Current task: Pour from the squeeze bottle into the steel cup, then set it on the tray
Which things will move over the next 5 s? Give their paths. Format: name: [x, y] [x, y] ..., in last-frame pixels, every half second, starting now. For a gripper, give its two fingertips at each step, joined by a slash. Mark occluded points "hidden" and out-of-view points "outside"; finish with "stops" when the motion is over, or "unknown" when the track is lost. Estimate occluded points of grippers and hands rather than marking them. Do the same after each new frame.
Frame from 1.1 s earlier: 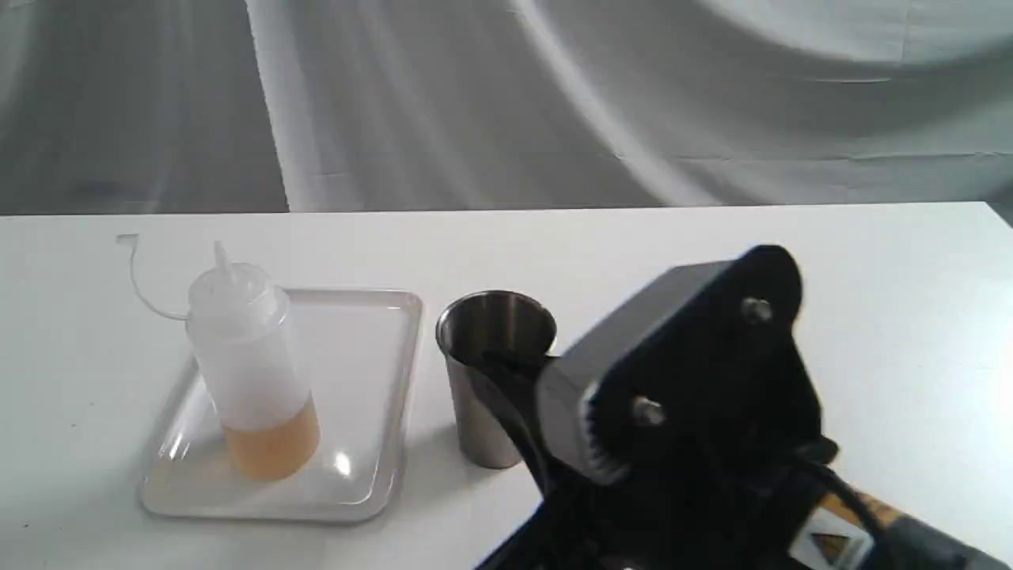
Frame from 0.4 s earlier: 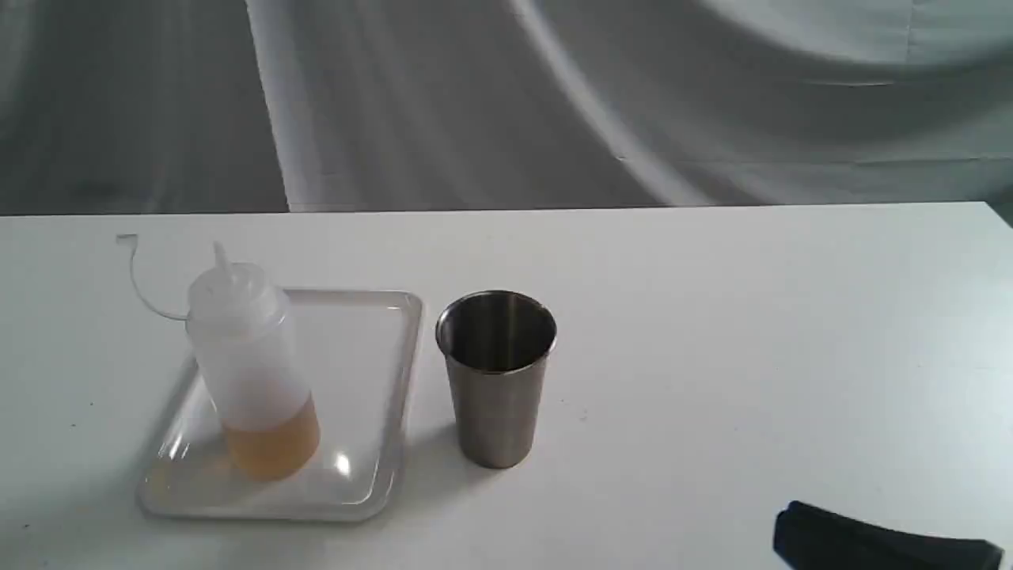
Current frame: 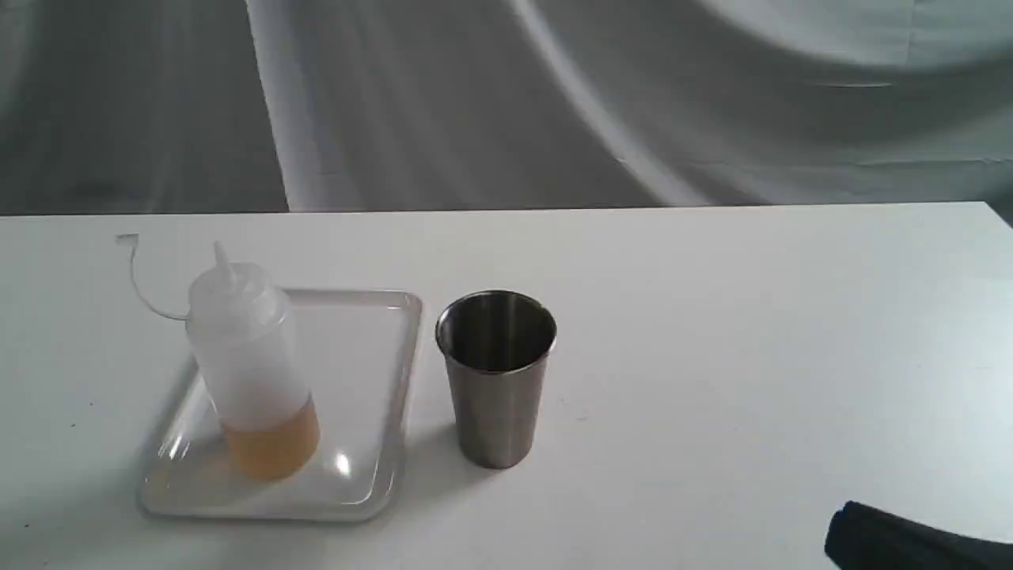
robot's right gripper: [845, 514]/[845, 514] outside outside outside outside outside outside outside outside stops

